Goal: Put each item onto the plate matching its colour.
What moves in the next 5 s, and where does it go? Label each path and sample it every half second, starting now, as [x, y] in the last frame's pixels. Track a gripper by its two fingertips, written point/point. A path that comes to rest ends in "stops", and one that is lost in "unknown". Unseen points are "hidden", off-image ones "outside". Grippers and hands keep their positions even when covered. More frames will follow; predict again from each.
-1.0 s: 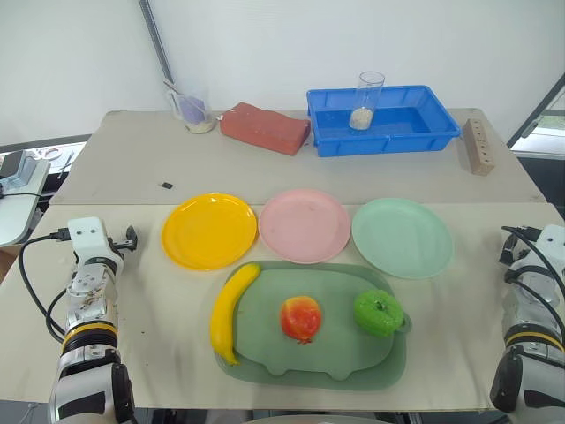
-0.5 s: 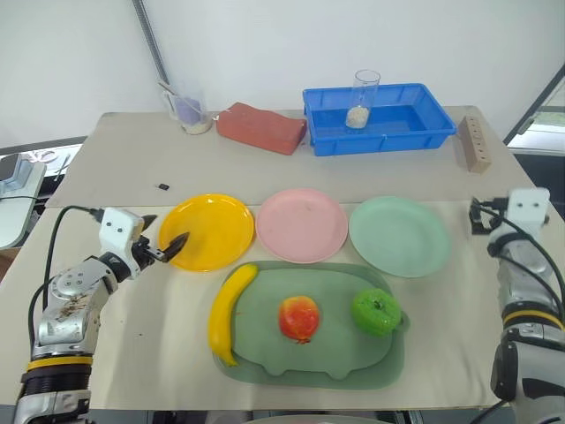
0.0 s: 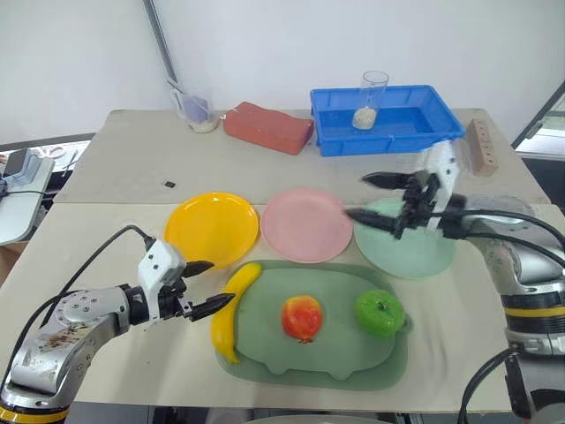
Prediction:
yellow banana: [226, 310] [230, 308] [221, 295] [197, 220] [204, 225] stops
red pomegranate: [302, 319] [302, 319] [302, 319] [302, 319] [302, 319] [302, 319] [302, 319] [305, 316] [294, 260] [300, 224] [312, 223]
left gripper: [214, 264]/[236, 294] [235, 281]/[256, 309] [229, 272]/[244, 287] [192, 200]/[211, 210] [206, 193]/[228, 214] [236, 201]/[250, 237] [277, 253]/[278, 294] [311, 292]/[301, 337] [292, 240]/[292, 279] [294, 203]/[307, 238] [295, 196]/[302, 235]
right gripper: [360, 178]/[343, 211] [305, 209]/[301, 259] [302, 207]/[298, 257] [297, 184]/[288, 232] [305, 183]/[292, 226] [326, 207]/[317, 252] [339, 251]/[338, 301] [350, 284]/[354, 340] [347, 251]/[344, 302] [363, 203]/[344, 243] [374, 221]/[358, 260]

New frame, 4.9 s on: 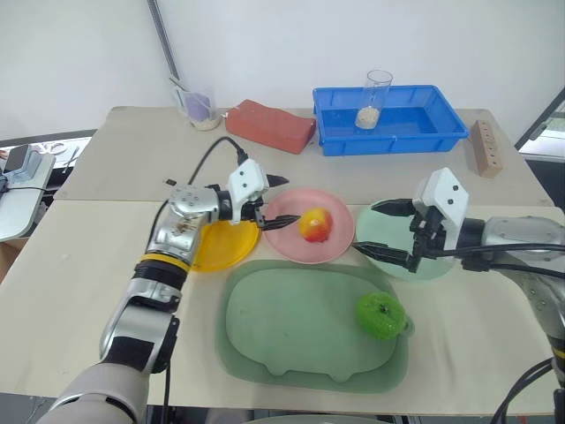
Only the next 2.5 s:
red pomegranate: [315, 224] [301, 220] [309, 225] [305, 224] stops
green apple: [380, 314] [380, 314] [380, 316] [381, 313] [404, 234] [408, 224]
left gripper: [290, 181]/[301, 216] [317, 255]/[304, 307] [318, 262]/[304, 316] [316, 265]/[304, 319] [314, 212]/[318, 260] [315, 196]/[324, 240]
right gripper: [371, 208]/[351, 245] [385, 273]/[382, 320] [382, 292]/[385, 341] [375, 291]/[375, 327] [405, 215]/[391, 237] [412, 206]/[392, 226]

